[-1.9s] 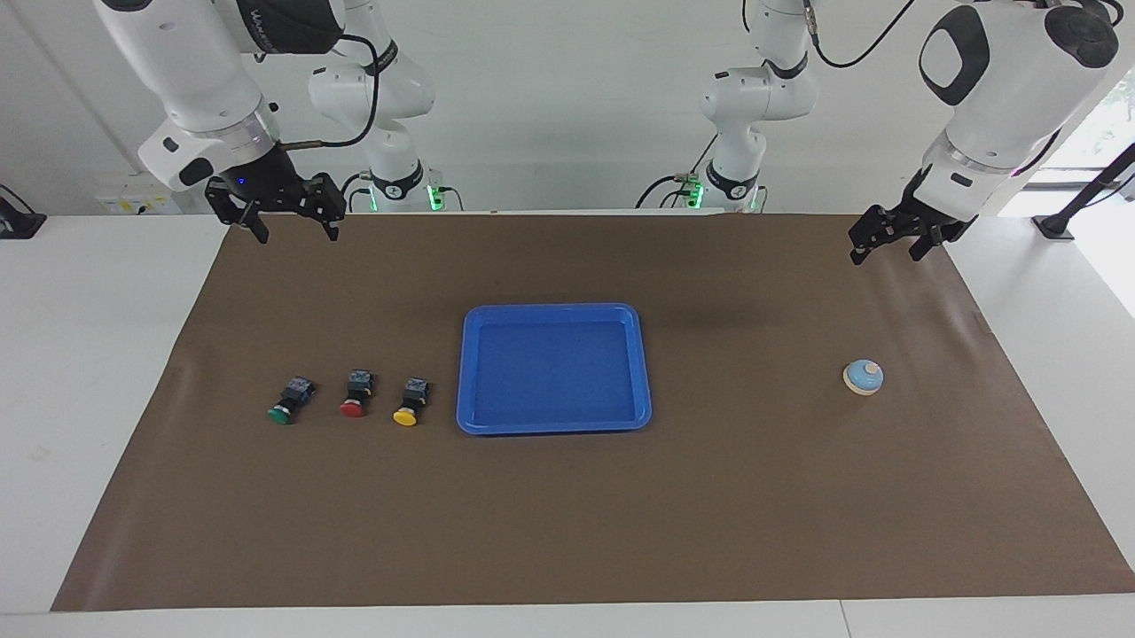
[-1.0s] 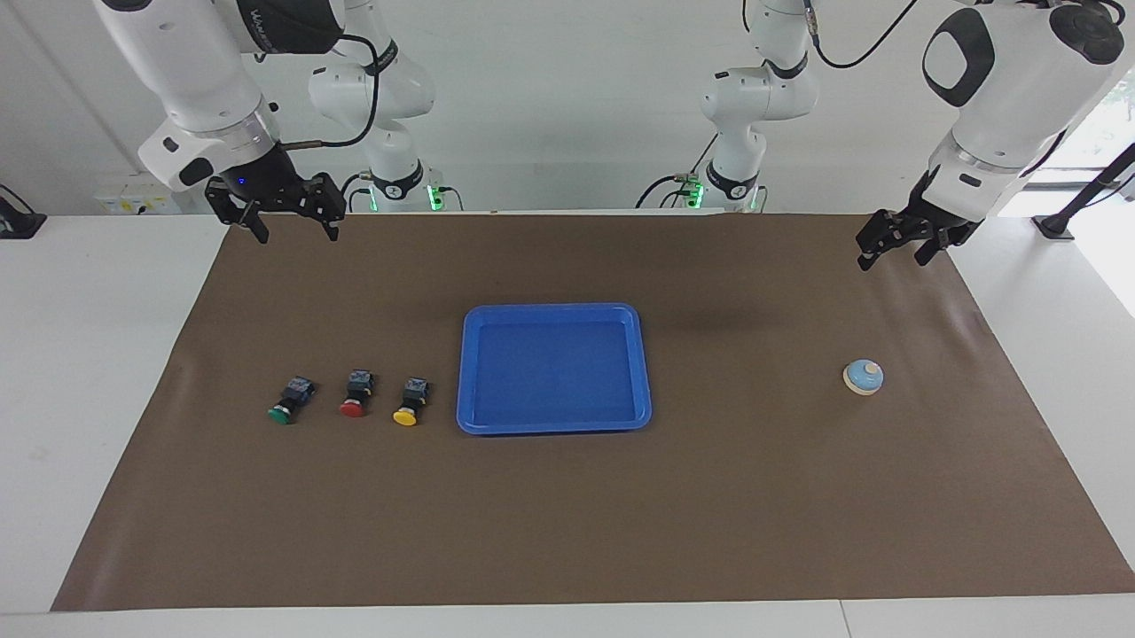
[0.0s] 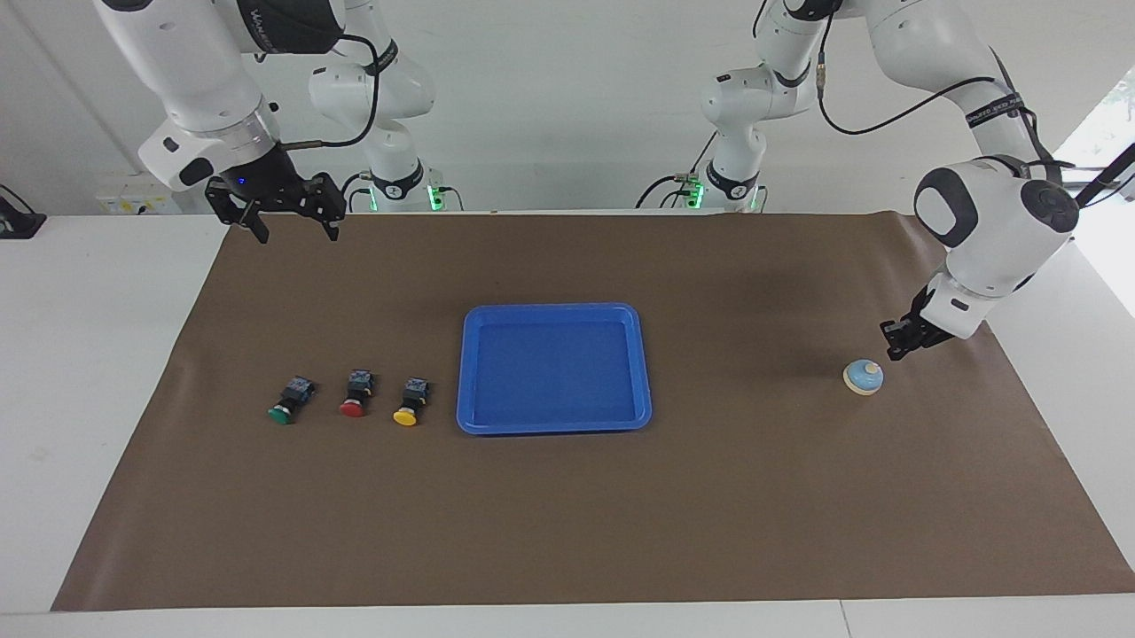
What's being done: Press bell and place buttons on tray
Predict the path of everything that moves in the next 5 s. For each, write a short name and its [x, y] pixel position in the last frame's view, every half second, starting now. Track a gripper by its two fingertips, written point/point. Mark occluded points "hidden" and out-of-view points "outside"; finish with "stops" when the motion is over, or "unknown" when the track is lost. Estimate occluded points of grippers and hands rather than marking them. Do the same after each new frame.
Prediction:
left gripper: [263, 243]/[335, 241] [263, 243]/[335, 241] [263, 243]/[335, 241] [263, 243]/[335, 241] [263, 243]/[335, 241] [264, 243]/[336, 241] [286, 255]/[354, 253] [348, 315]/[408, 315] [371, 363]/[427, 363] [396, 396]/[429, 396] [401, 397]/[424, 397]
right gripper: [890, 358]/[896, 358] [875, 366]/[881, 366] [880, 351]/[887, 351] [863, 289]/[904, 290] [847, 272]/[904, 274] [844, 267]/[903, 269] [845, 264]/[904, 264] [850, 255]/[910, 255] stops

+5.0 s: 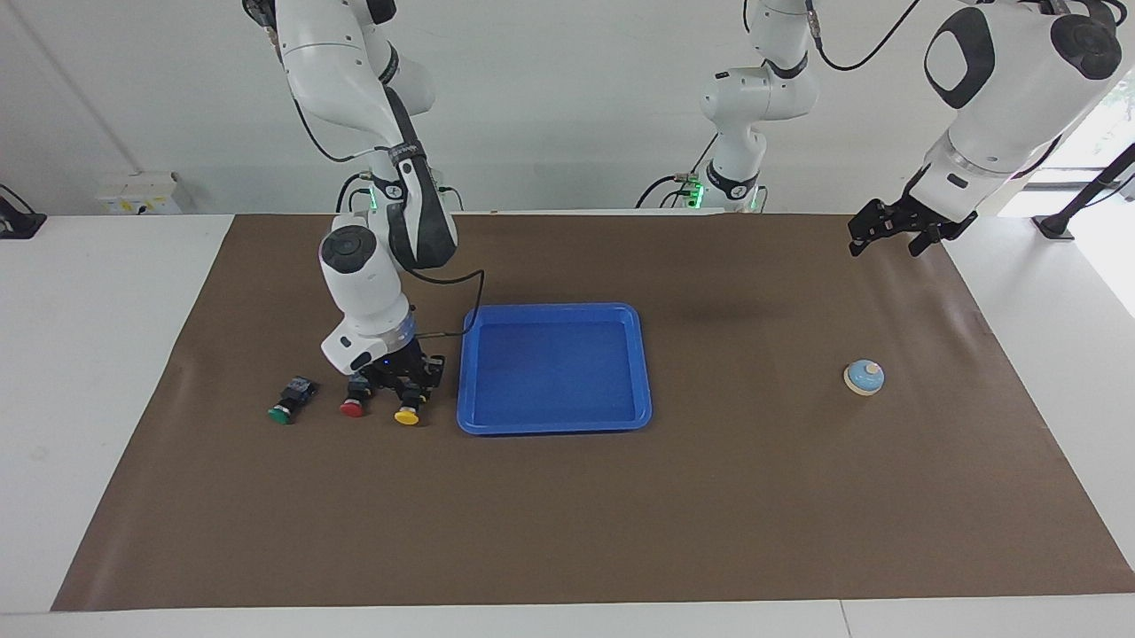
yellow push button: [410, 402] [479, 381] [499, 387] stops
red push button: [357, 393] [357, 393] [357, 393] [357, 393] [357, 393] [357, 393] [356, 393] [356, 393] [375, 387] [483, 370] [543, 367]
left gripper: [401, 397]/[424, 397] [469, 376]/[493, 376] [491, 380]/[515, 380] [480, 377]/[519, 378] [419, 357]/[474, 367] [320, 375]/[376, 382] [330, 385]/[379, 388] [346, 386]/[370, 388] [365, 380]/[390, 382] [474, 362]/[499, 364] [534, 359]/[559, 361]

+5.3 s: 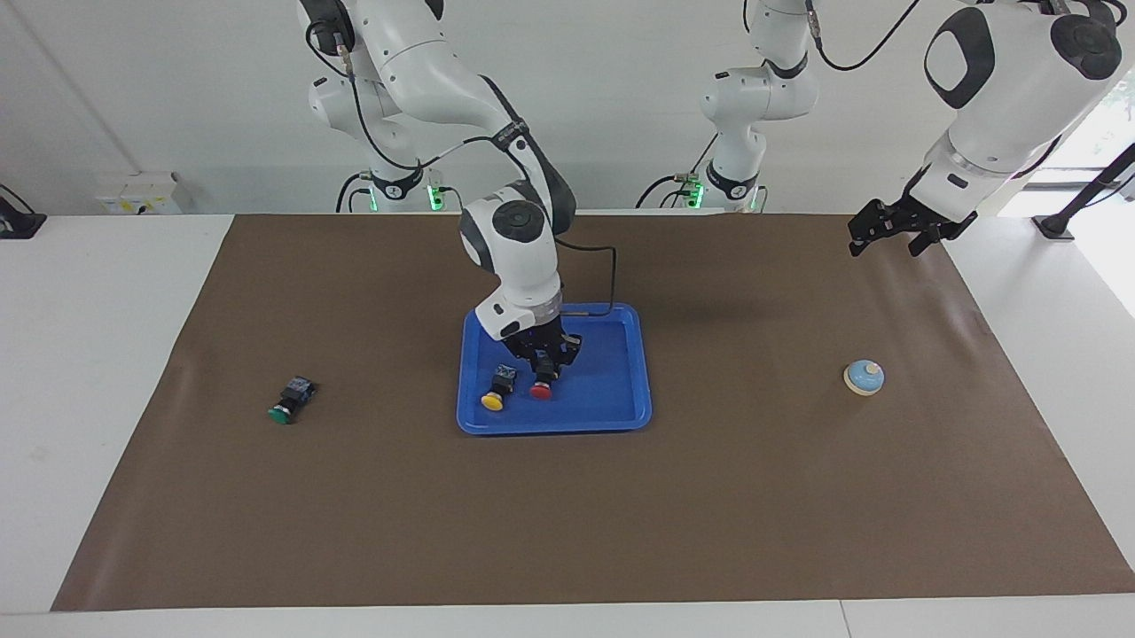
green push button: [291, 401] [291, 401] [291, 401] [291, 401] [291, 401] [290, 399] [308, 390] [404, 371] [544, 349] [587, 365] [587, 370]
left gripper: [534, 369]/[560, 370] [470, 355]/[522, 364] [353, 352]/[407, 369] [275, 366]/[324, 384] [280, 380]/[314, 392] [283, 389]/[305, 397] [300, 381]/[322, 387] [393, 363]/[418, 366] [534, 342]/[557, 344] [576, 357]/[600, 359] [568, 359]/[601, 361]

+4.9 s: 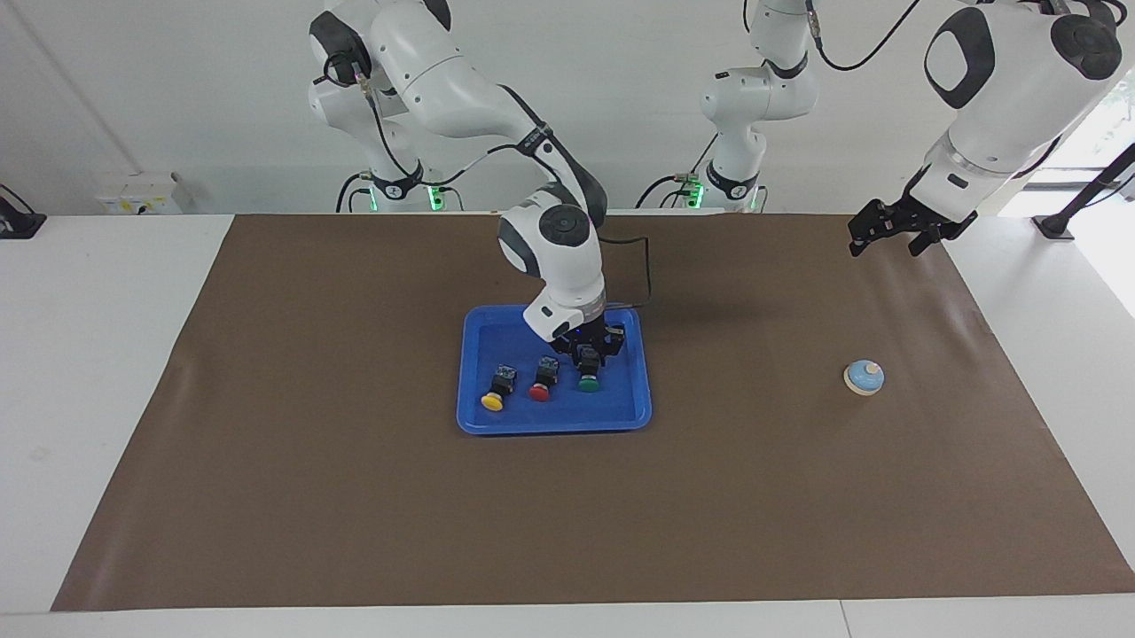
left gripper: [575, 362]/[603, 363] [538, 347]/[593, 353] [404, 338]/[467, 340] [314, 296]/[382, 295] [285, 243]/[355, 242] stops
right gripper: [853, 255]/[913, 255] [853, 255]/[913, 255] [853, 255]/[913, 255] [853, 255]/[913, 255] [853, 255]/[913, 255] [853, 255]/[913, 255] [855, 258]/[912, 258] [878, 294]/[897, 294] [877, 341]/[883, 341] [870, 364]/[876, 364] [867, 353]/[879, 353]

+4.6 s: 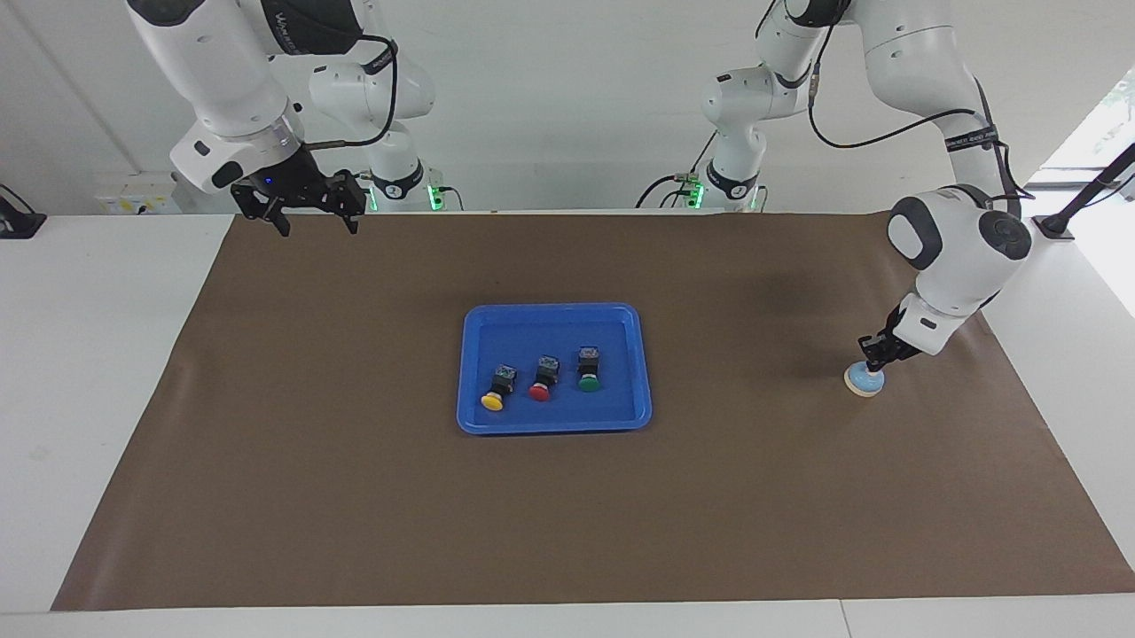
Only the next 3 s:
right gripper: [869, 369]/[874, 369] [866, 347]/[881, 347] [846, 278]/[903, 278] [837, 275]/[894, 275] [834, 276]/[891, 276] [842, 275]/[900, 276] [844, 271]/[904, 273]

